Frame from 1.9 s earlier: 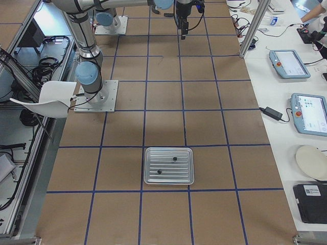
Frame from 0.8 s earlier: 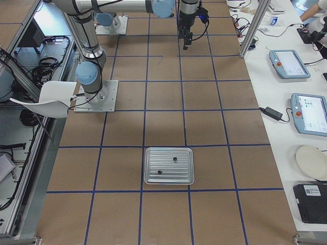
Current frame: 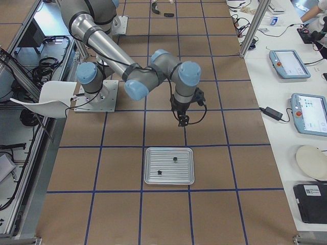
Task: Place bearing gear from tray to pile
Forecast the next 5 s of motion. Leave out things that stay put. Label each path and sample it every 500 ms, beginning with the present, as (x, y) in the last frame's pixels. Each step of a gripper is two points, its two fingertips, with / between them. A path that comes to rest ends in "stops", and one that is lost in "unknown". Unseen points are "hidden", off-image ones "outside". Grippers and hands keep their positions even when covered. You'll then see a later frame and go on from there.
small black bearing gear: (159, 172) (159, 172) (159, 172) hidden hidden hidden hidden (175, 68) (165, 55) (160, 48) (160, 48)
robot's right gripper: (174, 111)/(180, 125) (163, 154)/(172, 168) (156, 164)/(166, 177) (155, 165)/(163, 176) (157, 169)/(159, 173) (162, 151)/(163, 155) (178, 98)/(179, 101) (176, 59)/(176, 61) (168, 45)/(167, 48) (166, 44)/(166, 48) (176, 51)/(177, 60)

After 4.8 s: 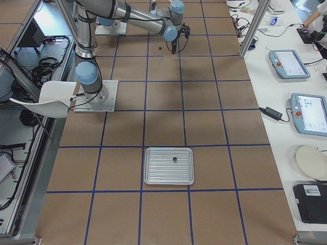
small black bearing gear: (160, 48) hidden hidden (160, 48) (160, 48) (160, 48) (160, 48) (164, 41) (168, 34) (170, 30) hidden
small black bearing gear: (175, 159) (175, 159) (175, 159) (175, 159) hidden hidden hidden hidden hidden hidden (183, 103)
robot's left gripper: outside (167, 2)/(167, 8) (166, 19)/(165, 26) (166, 32)/(166, 39) (164, 40)/(164, 47) (162, 42)/(162, 49) (161, 43)/(161, 48) (161, 45)/(161, 48) (164, 40)/(164, 42) (175, 15)/(175, 17) (173, 2)/(173, 3)
robot's right gripper: (173, 45)/(173, 53) (176, 65)/(181, 76) (175, 101)/(177, 114) (178, 136)/(177, 151) (176, 147)/(176, 162) (176, 152)/(177, 165) (175, 155)/(176, 164) (174, 156)/(175, 164) (174, 157)/(175, 162) (173, 153)/(173, 157) (182, 102)/(182, 106)

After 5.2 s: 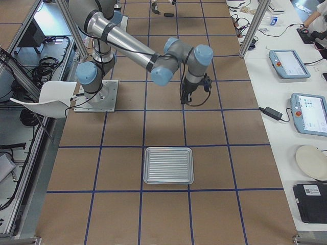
small black bearing gear: (183, 103) (177, 84) (171, 65) (165, 46) stops
robot's left gripper: (172, 2)/(171, 3) (169, 5)/(169, 6) (167, 6)/(167, 8) (171, 2)/(169, 7) (177, 4)/(176, 10) (178, 16)/(179, 23) (174, 30)/(174, 37) (170, 36)/(170, 43) (168, 37)/(168, 44) (166, 40)/(166, 45) (165, 41)/(165, 45)
robot's right gripper: (184, 78)/(184, 81) (175, 49)/(176, 51) (165, 42)/(165, 44) (165, 42)/(165, 45) (177, 39)/(179, 47) (184, 36)/(186, 46) (184, 30)/(186, 40) (183, 31)/(184, 41) (182, 33)/(182, 43) stops

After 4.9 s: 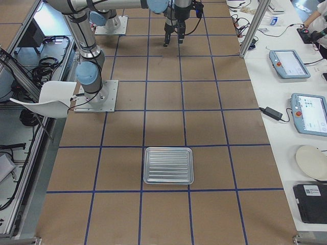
robot's left gripper: (165, 40)/(165, 45) (165, 42)/(165, 44) (169, 34)/(169, 36) (176, 10)/(176, 11) outside outside (169, 1)/(169, 3) (168, 3)/(168, 4) stops

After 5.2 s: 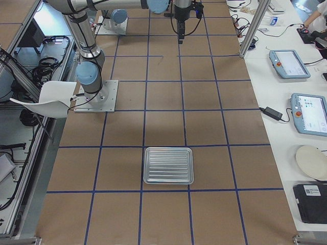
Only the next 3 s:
robot's left gripper: (168, 2)/(167, 5) outside/(170, 1) outside outside outside outside outside

